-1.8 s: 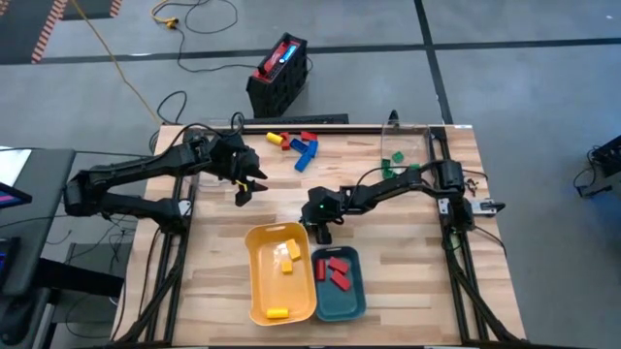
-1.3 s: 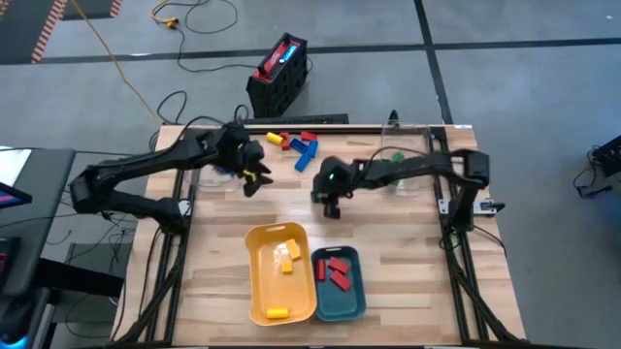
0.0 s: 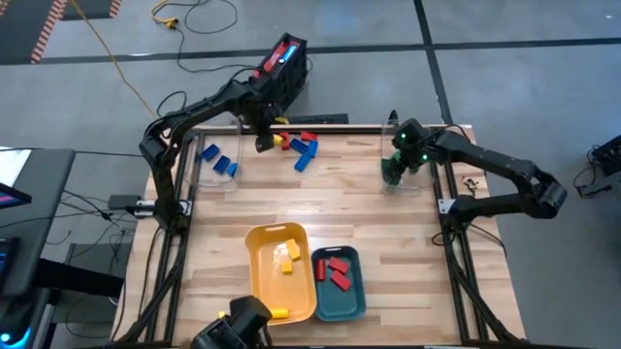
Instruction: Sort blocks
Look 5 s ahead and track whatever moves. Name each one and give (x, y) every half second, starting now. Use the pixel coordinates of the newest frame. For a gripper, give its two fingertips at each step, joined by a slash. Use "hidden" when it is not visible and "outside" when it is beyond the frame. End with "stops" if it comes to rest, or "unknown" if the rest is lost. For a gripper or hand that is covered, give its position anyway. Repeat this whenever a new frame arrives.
robot's left gripper: (269, 135)/(271, 144) (280, 110)/(279, 120) (279, 125)/(277, 133) (275, 131)/(273, 139) (279, 125)/(278, 133) (276, 129)/(275, 137) (270, 129)/(268, 137) (271, 125)/(267, 138) (274, 126)/(270, 139) (272, 128)/(269, 140) (269, 129)/(264, 139)
robot's right gripper: (389, 168)/(399, 161) (367, 134)/(378, 127) (329, 143)/(338, 134) (319, 150)/(326, 140) (310, 160)/(316, 149) (304, 164)/(311, 153) (298, 177)/(305, 165) (296, 185)/(303, 173) (302, 181)/(310, 169) stops

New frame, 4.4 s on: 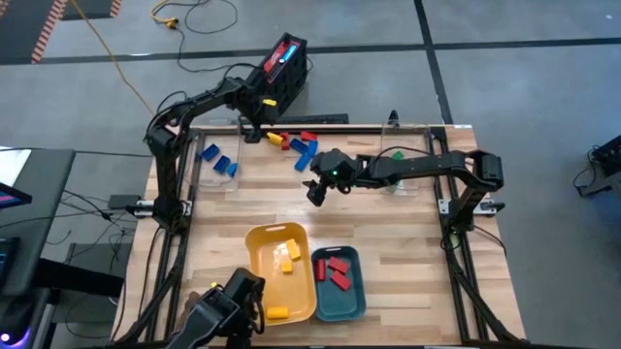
robot's left gripper: (273, 127)/(269, 139) (269, 128)/(265, 138) (267, 118)/(266, 129) (263, 131)/(263, 143) (256, 131)/(259, 144) (264, 141)/(266, 155) (264, 145)/(267, 158) (266, 162)/(268, 175) (259, 168)/(262, 180) (264, 174)/(266, 187) (266, 182)/(267, 195)
robot's right gripper: (303, 183)/(310, 170) (301, 186)/(309, 174) (306, 162)/(313, 151) (309, 162)/(315, 151) (298, 169)/(304, 159) (300, 167)/(307, 156) (302, 159)/(305, 147) (293, 171)/(299, 160) (293, 166)/(303, 158) (293, 159)/(305, 158) (306, 160)/(317, 161)

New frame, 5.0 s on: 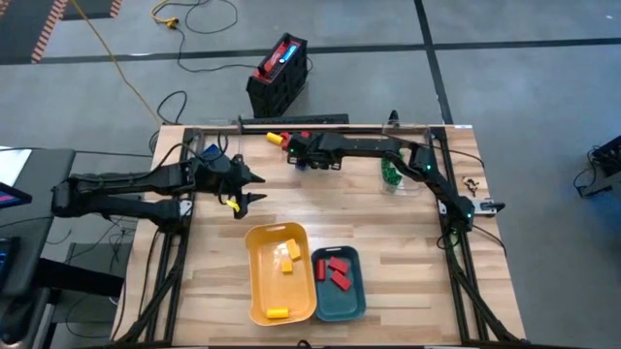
robot's right gripper: (305, 160)/(316, 162) (315, 184)/(326, 182) (302, 178)/(309, 169) (304, 177)/(307, 168) (304, 170)/(307, 163) (310, 179)/(313, 172) (301, 171)/(304, 164) (301, 172)/(306, 165) (306, 188)/(309, 183) (290, 162)/(299, 156) (297, 164)/(302, 161)

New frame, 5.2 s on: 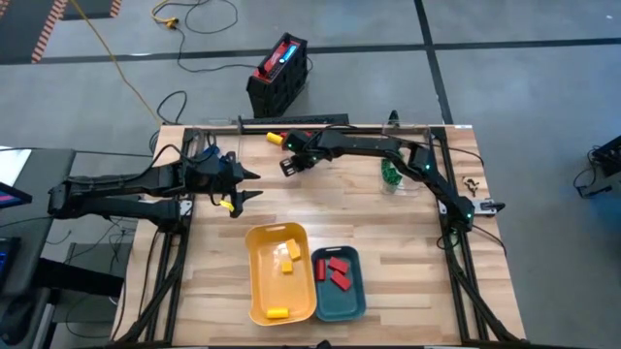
robot's right gripper: (296, 165)/(301, 163) (302, 176)/(306, 173) (303, 188)/(304, 173) (302, 184)/(305, 164) (298, 183)/(301, 163) (305, 188)/(308, 169) (302, 190)/(303, 169) (303, 174)/(306, 155) (307, 181)/(310, 164) (308, 188)/(310, 174) (313, 182)/(313, 177)

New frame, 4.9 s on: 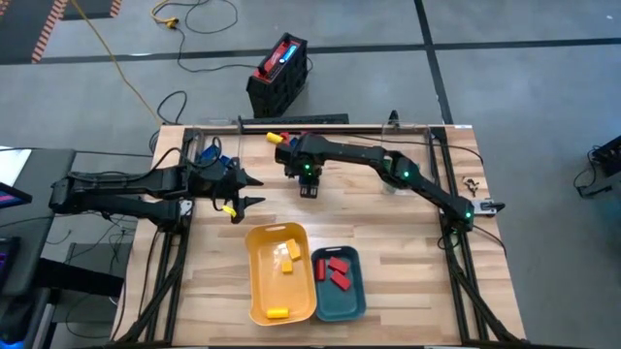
blue rectangular block: hidden (301, 168) (289, 156) (278, 159) (276, 156) hidden hidden hidden (234, 161) (211, 170) (213, 177)
robot's left gripper: (264, 185)/(266, 199) (258, 187)/(259, 201) (261, 165)/(266, 174) (260, 151)/(263, 146) (272, 155)/(277, 149) (276, 161)/(281, 156) (277, 159)/(280, 156) (277, 158)/(279, 157) (227, 159)/(231, 158) (206, 167)/(212, 166) (207, 154)/(219, 153)
robot's right gripper: (312, 183)/(313, 176) (311, 177)/(312, 174) (296, 161)/(297, 157) (286, 165)/(287, 160) (284, 161)/(285, 156) (283, 162)/(283, 157) (282, 163)/(282, 159) (279, 167)/(280, 152) (309, 158)/(313, 140) (301, 163)/(307, 146) (299, 154)/(304, 141)

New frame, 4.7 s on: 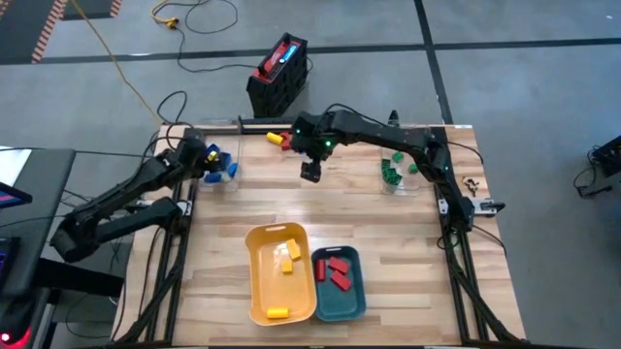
robot's left gripper: (207, 164)/(216, 162) (205, 144)/(217, 143) (210, 148)/(221, 148) (220, 150)/(231, 150) (223, 148)/(234, 149) (224, 149)/(235, 150) (224, 143)/(235, 145) (225, 144)/(235, 146) (226, 144)/(236, 147) (228, 146)/(237, 148) (231, 149)/(240, 152)
robot's right gripper: (305, 170)/(310, 154) (297, 140)/(305, 129) (306, 150)/(316, 141) (312, 147)/(324, 142) (308, 150)/(320, 148) (305, 152)/(319, 148) (306, 155)/(319, 151) (305, 156)/(315, 153) (310, 163)/(318, 160) (302, 150)/(311, 147) (302, 151)/(321, 145)

